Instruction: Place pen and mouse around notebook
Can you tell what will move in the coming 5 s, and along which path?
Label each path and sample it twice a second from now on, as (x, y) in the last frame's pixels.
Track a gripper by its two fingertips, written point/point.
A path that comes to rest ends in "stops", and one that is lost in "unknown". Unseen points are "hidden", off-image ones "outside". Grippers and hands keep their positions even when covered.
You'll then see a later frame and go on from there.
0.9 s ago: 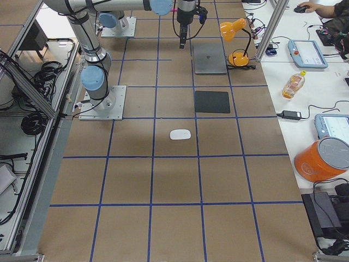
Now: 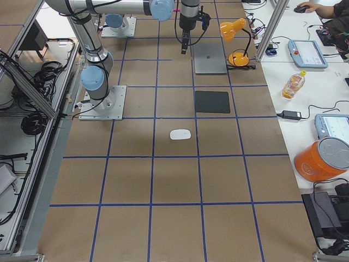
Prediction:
white computer mouse: (180, 134) (180, 134) (180, 134) (180, 134) (180, 134) (180, 134) (180, 134) (181, 134) (182, 134) (185, 131) (199, 116)
pink pen: (176, 10) hidden hidden hidden (176, 10) (176, 10) (176, 9) (176, 17) (174, 31) (173, 44) (174, 56)
right gripper: (183, 54)/(183, 49) (188, 82)/(188, 75) (188, 102)/(188, 95) (187, 121)/(187, 113) (186, 136)/(186, 128) (184, 138)/(184, 129) (182, 140)/(182, 131) (181, 140)/(181, 131) (182, 139)/(182, 131) (185, 136)/(185, 128) (200, 121)/(200, 113)
left gripper: outside outside outside outside (176, 11)/(176, 8) (176, 11)/(176, 8) (177, 11)/(176, 8) (176, 18)/(176, 16) (174, 31)/(176, 30) (173, 44)/(176, 44) (173, 55)/(176, 55)

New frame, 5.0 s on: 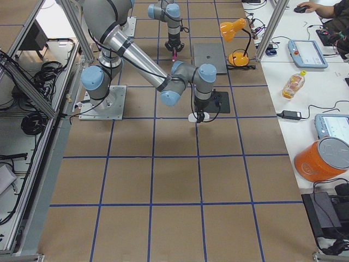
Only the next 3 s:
white computer mouse: (198, 117) (210, 103) (213, 99) stops
right gripper: (199, 122)/(199, 114) (211, 108)/(211, 100) (214, 103)/(213, 97) (214, 100)/(213, 94) (214, 97)/(213, 91) (214, 95)/(213, 88) (199, 76)/(199, 70)

